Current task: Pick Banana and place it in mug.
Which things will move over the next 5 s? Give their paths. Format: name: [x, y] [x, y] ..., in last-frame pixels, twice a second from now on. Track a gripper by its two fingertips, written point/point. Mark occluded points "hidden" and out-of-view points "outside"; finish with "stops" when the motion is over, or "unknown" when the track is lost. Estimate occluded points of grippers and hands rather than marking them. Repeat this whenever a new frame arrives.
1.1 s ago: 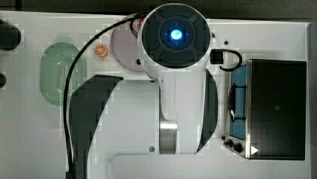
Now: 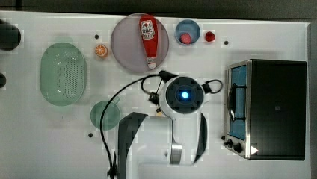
peeled yellow banana: [160, 107] hidden [160, 107] [160, 107] hidden hidden [135, 114] [115, 118] [102, 117] [103, 115] [104, 115]
gripper: [184, 111]/[160, 101] [178, 110]/[158, 115] [175, 102]/[157, 110] [172, 104]/[163, 107] [173, 107]/[165, 111] [183, 104]/[171, 108] [148, 101]/[136, 105] [110, 123]/[97, 126] [97, 118]/[85, 119] [109, 114]/[88, 116] [115, 106]/[92, 106]

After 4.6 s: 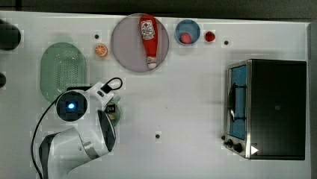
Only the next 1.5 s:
gripper: [110, 110]/[88, 111] [120, 104]/[96, 103] [149, 107]/[120, 100] [207, 108]/[177, 87]

